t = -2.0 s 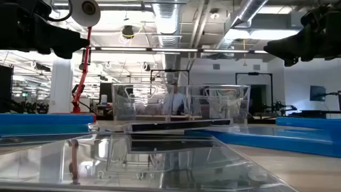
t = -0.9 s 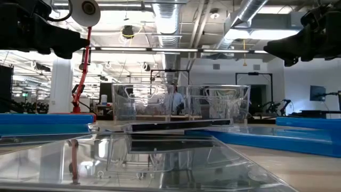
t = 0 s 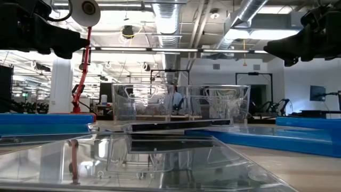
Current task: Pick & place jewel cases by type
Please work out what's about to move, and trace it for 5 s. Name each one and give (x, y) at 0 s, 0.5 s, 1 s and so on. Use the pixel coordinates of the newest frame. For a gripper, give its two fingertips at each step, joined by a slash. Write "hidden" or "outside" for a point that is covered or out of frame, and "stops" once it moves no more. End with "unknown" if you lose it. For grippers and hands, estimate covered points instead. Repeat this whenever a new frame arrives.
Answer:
robot's left gripper: (89, 42)/(79, 36) (89, 42)/(79, 36) (89, 42)/(79, 36) (88, 34)/(78, 21) (91, 37)/(84, 23) (88, 46)/(78, 32) (87, 50)/(76, 36) (86, 75)/(76, 63) (111, 62)/(97, 48) (157, 75)/(145, 71) (192, 57)/(187, 55)
robot's right gripper: (267, 45)/(263, 49) (267, 45)/(263, 49) (267, 45)/(263, 49) (266, 39)/(263, 46) (270, 31)/(266, 38) (266, 41)/(263, 48) (273, 9)/(266, 16) (271, 1)/(263, 10) (249, 51)/(242, 57) (270, 76)/(262, 80) outside

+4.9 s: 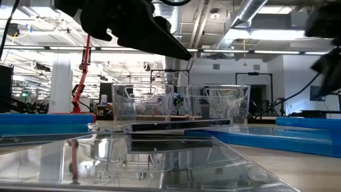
blue translucent disc case: (319, 123) (319, 123) (318, 123) (314, 124) (304, 125) (294, 127) (288, 128) stops
robot's left gripper: (191, 57)/(185, 55) (196, 56)/(193, 51) (197, 54)/(195, 49) (193, 82)/(191, 82) (197, 84)/(195, 84) (197, 82)/(195, 87) (200, 76)/(199, 81) (205, 67)/(204, 71) (205, 68)/(203, 71) (205, 68)/(203, 70) (204, 71)/(202, 73)
robot's right gripper: (340, 89)/(330, 93) outside outside outside outside outside (312, 83)/(314, 88) (295, 102)/(298, 105) (289, 104)/(297, 110) (286, 115)/(295, 124) (276, 117)/(284, 127)

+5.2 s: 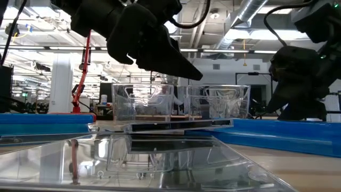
blue translucent disc case: (288, 128) (288, 128) (288, 127) (288, 123) (288, 112) (286, 105) (283, 93) (284, 85) (280, 74) (259, 47) (239, 27)
robot's left gripper: (202, 76)/(200, 76) (213, 80)/(216, 75) (235, 117)/(245, 118) (221, 128)/(229, 130) (220, 128)/(229, 130) (221, 127)/(229, 130) (222, 126)/(231, 129) (231, 119)/(241, 121) (237, 109)/(246, 111) (217, 74)/(222, 75) (162, 60)/(163, 69)
robot's right gripper: (268, 112)/(275, 125) (274, 117)/(280, 128) (280, 116)/(284, 128) (281, 108)/(283, 123) (294, 98)/(292, 113) (292, 81)/(290, 90) (298, 82)/(297, 86) (303, 70)/(302, 74) (297, 58)/(296, 60) (278, 32)/(277, 34) (253, 17)/(253, 19)

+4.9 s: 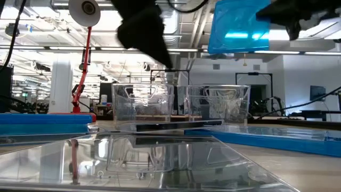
blue translucent disc case: (240, 25) (231, 41) (221, 63) (216, 80) (213, 92) (219, 98) (223, 101) (225, 102) stops
robot's left gripper: (168, 59)/(170, 67) (132, 54)/(134, 66) (112, 26)/(115, 35) (104, 22)/(108, 31) stops
robot's right gripper: (255, 16)/(255, 18) (242, 35)/(242, 36) (228, 54)/(229, 55) (220, 67)/(221, 69) (215, 79)/(215, 81) (218, 83)/(220, 85) (221, 86)/(224, 89) (226, 89)/(229, 92) (221, 83)/(226, 88) (226, 87)/(231, 91) (221, 87)/(225, 91)

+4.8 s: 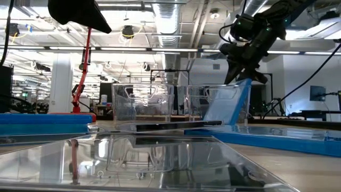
blue translucent disc case: (228, 103) (224, 103) (221, 103) (218, 103) (214, 104) (211, 104) (211, 105) (215, 115) (217, 123) stops
robot's left gripper: (104, 23)/(108, 32) (104, 23)/(108, 32) (104, 23)/(107, 32) (104, 23)/(107, 32) (104, 23)/(107, 32) (102, 24)/(105, 33) (102, 24)/(105, 32) (102, 24)/(105, 32) (102, 24)/(106, 32) (94, 35)/(96, 43) (96, 55)/(92, 61)
robot's right gripper: (224, 86)/(229, 90) (219, 94)/(223, 97) (213, 93)/(214, 94) (212, 92)/(214, 92) (206, 90)/(208, 91) (201, 99)/(208, 103) (204, 93)/(215, 99) (205, 87)/(215, 90) (205, 68)/(211, 69) (212, 25)/(213, 31) (219, 21)/(213, 34)

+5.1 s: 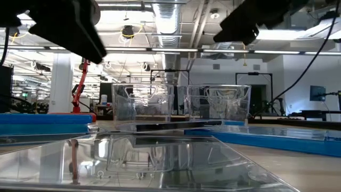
blue translucent disc case: (42, 118) (42, 118) (42, 118) (42, 118) (42, 118) (42, 118) (42, 118) (45, 118) (55, 118) (64, 118) (66, 121)
robot's left gripper: (106, 57)/(101, 63) (111, 82)/(101, 90) (37, 79)/(20, 88) (27, 61)/(17, 71) (37, 85)/(38, 94) (41, 107)/(43, 112) (38, 109)/(41, 114) (40, 118)/(40, 127) (45, 122)/(46, 128) (71, 120)/(72, 122) (85, 115)/(84, 116)
robot's right gripper: (222, 28)/(215, 40) (225, 82)/(216, 88) (213, 82)/(205, 86) (186, 50)/(181, 60) (188, 48)/(182, 59) (189, 53)/(183, 63) (189, 54)/(183, 64) (190, 55)/(184, 65) (195, 66)/(188, 73) (193, 61)/(186, 69) (184, 59)/(182, 75)

